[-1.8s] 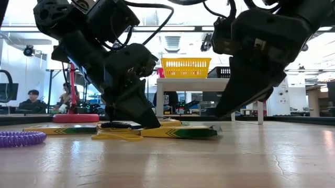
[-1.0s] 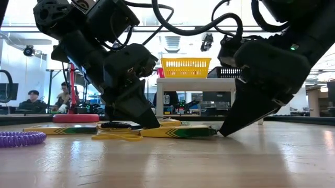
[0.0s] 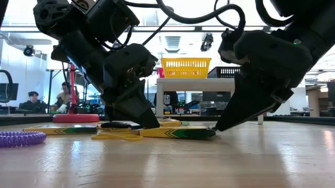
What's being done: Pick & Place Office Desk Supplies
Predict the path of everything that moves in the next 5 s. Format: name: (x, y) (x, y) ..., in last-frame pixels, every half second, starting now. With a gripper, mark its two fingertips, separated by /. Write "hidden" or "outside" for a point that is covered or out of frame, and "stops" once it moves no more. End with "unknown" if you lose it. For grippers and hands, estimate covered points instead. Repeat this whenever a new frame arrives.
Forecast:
yellow and green crayon box: (176, 132) (176, 132) (176, 132) (175, 133) (174, 133) (171, 133) (169, 132) (166, 132) (163, 132) (161, 132) (159, 132)
robot's left gripper: (156, 130)/(156, 130) (156, 130)/(156, 130) (157, 130)/(157, 130) (161, 125)/(161, 125) (162, 124)/(162, 124) (167, 129)/(167, 129) (178, 117)/(178, 117) (136, 112)/(136, 112) (108, 132)/(108, 132) (124, 131)/(124, 131) (141, 118)/(141, 118)
robot's right gripper: (220, 128)/(220, 128) (219, 127)/(219, 127) (217, 126)/(217, 126) (215, 128)/(215, 128) (215, 130)/(215, 131) (210, 128)/(210, 128) (205, 128)/(205, 128) (204, 131)/(204, 131) (215, 132)/(215, 132) (205, 133)/(205, 133) (203, 131)/(203, 131)

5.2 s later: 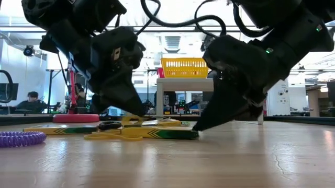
yellow and green crayon box: (158, 132) (157, 132) (157, 132) (157, 132) (157, 132) (162, 128) (168, 123) (173, 117) (177, 110) (181, 103) (190, 41)
robot's left gripper: (145, 114)/(145, 114) (133, 112)/(133, 112) (113, 127)/(113, 127) (108, 113)/(94, 118) (118, 107)/(103, 117) (131, 122)/(117, 133) (132, 120)/(131, 121) (141, 103)/(141, 103) (153, 93)/(153, 93) (162, 45)/(158, 45) (136, 20)/(130, 16)
robot's right gripper: (198, 127)/(199, 127) (194, 114)/(194, 114) (169, 96)/(170, 99) (197, 108)/(194, 106) (202, 112)/(200, 110) (204, 113)/(202, 111) (208, 94)/(205, 95) (206, 104)/(195, 97) (189, 108)/(183, 102) (188, 98)/(187, 98) (195, 31)/(195, 31)

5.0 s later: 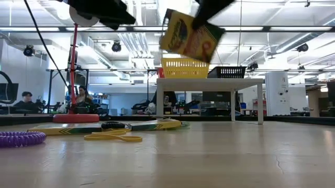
yellow and green crayon box: (191, 37) (182, 34) (185, 59) (186, 67) stops
robot's left gripper: (135, 22)/(130, 18) (136, 37)/(132, 34) (137, 42)/(135, 40) (137, 44)/(135, 41) stops
robot's right gripper: (194, 28)/(193, 29) (182, 27)/(182, 27) (187, 54)/(186, 55) (184, 63)/(184, 64) (184, 61)/(183, 66) (184, 61)/(183, 62) (183, 54)/(183, 55) (183, 52)/(182, 55) (182, 59)/(182, 65) (182, 44)/(181, 49) (180, 46)/(178, 52)

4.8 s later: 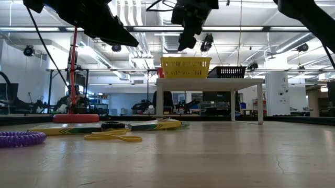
robot's left gripper: (138, 45)/(136, 43) (138, 45)/(136, 43) (137, 50)/(135, 48) (138, 48)/(136, 46) (140, 51)/(139, 50) (160, 50)/(159, 48) (190, 60)/(190, 60) (188, 62)/(188, 62) (188, 62)/(188, 62) (188, 60)/(188, 60) (182, 25)/(182, 25)
robot's right gripper: (181, 42)/(179, 50) (180, 55)/(179, 60) (179, 60)/(179, 61) (182, 53)/(182, 54) (180, 51)/(180, 52) (181, 53)/(181, 54) (181, 53)/(181, 55) (183, 57)/(183, 58) (176, 55)/(175, 61) (179, 31)/(179, 36) (203, 21)/(202, 24)

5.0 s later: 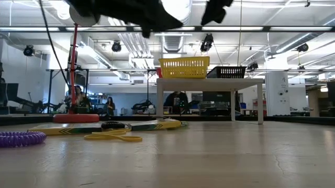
robot's left gripper: (182, 25)/(182, 25) (147, 56)/(147, 56) (149, 60)/(149, 60) (150, 59)/(150, 59) (157, 69)/(157, 69) (162, 73)/(162, 73) (167, 68)/(167, 68) (163, 65)/(163, 65) (158, 65)/(158, 65) (151, 57)/(151, 57) (143, 69)/(144, 69)
robot's right gripper: (203, 21)/(202, 24) (199, 60)/(200, 61) (206, 62)/(207, 62) (215, 67)/(215, 67) (209, 72)/(210, 72) (210, 72)/(211, 72) (210, 72)/(211, 72) (208, 72)/(209, 72) (209, 67)/(211, 67) (210, 47)/(211, 48) (203, 54)/(203, 54)

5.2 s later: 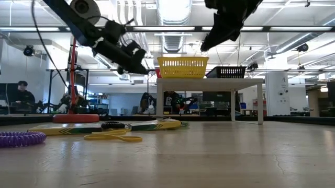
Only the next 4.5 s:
yellow and green crayon box: (182, 73) (182, 73) (182, 73) (182, 73) (183, 73) (187, 73) stops
yellow plastic basket: (183, 67) (183, 67) (183, 67) (183, 67) (184, 67) (187, 67) stops
red plastic basket: (172, 74) hidden hidden hidden hidden hidden (180, 73) stops
robot's left gripper: (149, 74)/(149, 74) (162, 77)/(163, 77) (163, 75)/(163, 75) (148, 64)/(148, 64) (154, 67)/(154, 67) (164, 69)/(164, 69) (160, 61)/(160, 61) (149, 57)/(149, 57) (148, 59)/(148, 59) (142, 48)/(142, 48)
robot's right gripper: (204, 49)/(205, 49) (205, 50)/(206, 50) (199, 61)/(199, 61) (216, 46)/(217, 47) (244, 59)/(245, 59) (245, 61)/(246, 61) (242, 63)/(243, 62) (225, 75)/(226, 75) (223, 74)/(224, 75) (216, 44)/(217, 45)

